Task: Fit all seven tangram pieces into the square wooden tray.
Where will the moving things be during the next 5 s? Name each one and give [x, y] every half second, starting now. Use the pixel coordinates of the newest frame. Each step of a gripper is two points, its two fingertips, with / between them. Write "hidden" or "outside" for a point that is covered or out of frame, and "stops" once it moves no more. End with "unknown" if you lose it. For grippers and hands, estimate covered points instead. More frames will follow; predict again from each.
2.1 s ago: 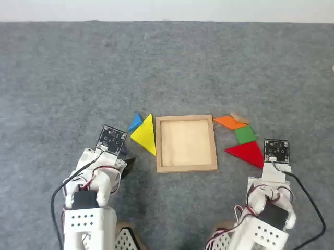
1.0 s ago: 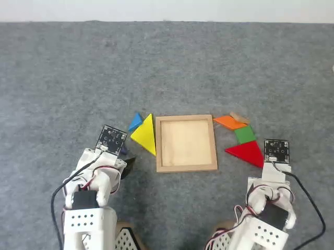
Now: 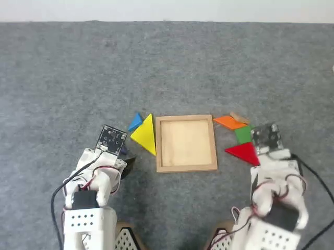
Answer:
large red triangle: [248, 153] [248, 153] [248, 153] [248, 153] [253, 148] [257, 149] [260, 149] stops
green square: [245, 134] hidden hidden hidden hidden [246, 131] [247, 130] [247, 130] [246, 131] [246, 131] [252, 125]
right gripper: [264, 168]/[292, 157] [249, 164]/[270, 141] [244, 161]/[262, 138] [244, 161]/[259, 136] [250, 160]/[262, 136] [250, 159]/[266, 138] [251, 159]/[271, 139] [251, 159]/[270, 140] [252, 159]/[269, 140] [252, 159]/[268, 140] [253, 158]/[269, 136]

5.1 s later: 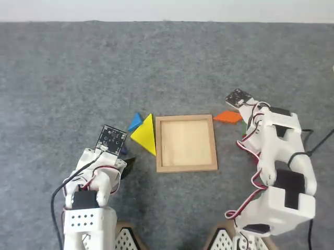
large red triangle: [262, 148] [264, 151] [266, 154] [267, 158] [267, 160] [267, 160] [266, 159] [263, 158] stops
green square: [253, 123] [257, 118] [262, 113] [265, 111] stops
right gripper: [254, 157]/[269, 135] [253, 156]/[274, 139] [253, 155]/[279, 143] [254, 158]/[282, 151] [255, 160]/[282, 154] [254, 160]/[282, 155] [253, 159]/[282, 155] [252, 157]/[281, 155] [252, 155]/[281, 153] [253, 154]/[281, 152] [251, 157]/[279, 154]

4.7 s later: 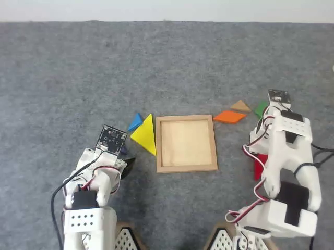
large red triangle: [263, 158] [262, 157] [262, 152] [262, 147] [261, 144] [261, 143] [260, 143] [254, 139] [221, 136] [193, 141] [171, 147]
right gripper: [252, 154]/[280, 152] [250, 159]/[279, 156] [253, 157]/[278, 152] [254, 149]/[278, 143] [252, 148]/[276, 138] [250, 150]/[274, 137] [250, 148]/[272, 136] [243, 142]/[267, 134] [211, 137]/[234, 131] [183, 142]/[207, 138] [160, 147]/[185, 145]

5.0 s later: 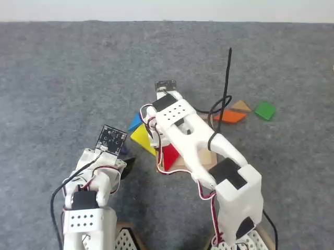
square wooden tray: [186, 143] [186, 143] [186, 143] [186, 143] [186, 143] [185, 144] [183, 147] stops
left gripper: [135, 158]/[104, 151] [135, 158]/[104, 151] [135, 158]/[104, 151] [135, 158]/[104, 151] [135, 158]/[104, 151] [135, 158]/[105, 151] [136, 158]/[105, 151] [136, 159]/[105, 151] [133, 156]/[103, 145] [140, 150]/[109, 130] [148, 146]/[120, 127]
right gripper: [160, 147]/[185, 145] [158, 141]/[183, 141] [158, 142]/[185, 141] [172, 131]/[198, 130] [182, 131]/[207, 128] [191, 139]/[213, 133] [205, 137]/[227, 131] [227, 154]/[249, 149] [235, 166]/[256, 162] stops

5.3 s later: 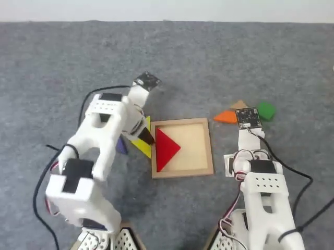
square wooden tray: [182, 148] [182, 148] [182, 149] [186, 151] [195, 157] stops
large red triangle: [165, 149] [165, 149] [166, 149] [170, 149] [181, 149] [185, 152] [186, 152] [188, 152] [190, 153] stops
large yellow triangle: [143, 137] [140, 137] [138, 136] [144, 138] [159, 143] [163, 146] [164, 146] [163, 143] [163, 139] [168, 137] [183, 136]
left gripper: [153, 143]/[127, 126] [149, 146]/[127, 126] [146, 146]/[129, 127] [149, 144]/[135, 128] [164, 149]/[153, 132] [178, 153]/[165, 134] [178, 155]/[161, 134] [178, 151]/[160, 132] [179, 148]/[159, 129] [184, 148]/[165, 127] [196, 152]/[182, 126]
right gripper: [235, 168]/[256, 165] [235, 167]/[256, 164] [235, 167]/[256, 164] [235, 167]/[256, 164] [235, 167]/[256, 164] [237, 167]/[259, 164] [246, 166]/[268, 166] [246, 166]/[268, 166] [245, 166]/[267, 166] [253, 167]/[275, 168] [273, 170]/[293, 176]

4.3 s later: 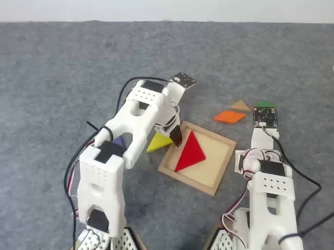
square wooden tray: [197, 158] [197, 158] [197, 158] [197, 158] [197, 158] [197, 158] [197, 158] [197, 158] [197, 158] [196, 157] [190, 152]
large red triangle: [191, 154] [191, 154] [191, 154] [191, 154] [191, 154] [191, 154] [191, 154] [191, 154] [191, 154] [189, 152] [184, 148]
large yellow triangle: [162, 137] [177, 136] [192, 135] [206, 136] [212, 146] [216, 156] [217, 156] [217, 156] [217, 156] [215, 155] [208, 151]
left gripper: [179, 146]/[159, 128] [191, 150]/[175, 127] [204, 155]/[192, 126] [214, 159]/[206, 127] [209, 168]/[213, 136] [206, 172]/[213, 137] [207, 159]/[213, 128] [226, 156]/[219, 125] [232, 159]/[222, 134] [232, 166]/[225, 143] [225, 160]/[218, 139]
right gripper: [245, 166]/[267, 166] [265, 169]/[286, 173] [285, 172]/[304, 180] [301, 174]/[319, 185] [302, 175]/[320, 187] [303, 176]/[320, 187] [303, 176]/[320, 187] [303, 176]/[320, 187] [303, 176]/[320, 187] [310, 183]/[325, 196] [314, 184]/[328, 199]

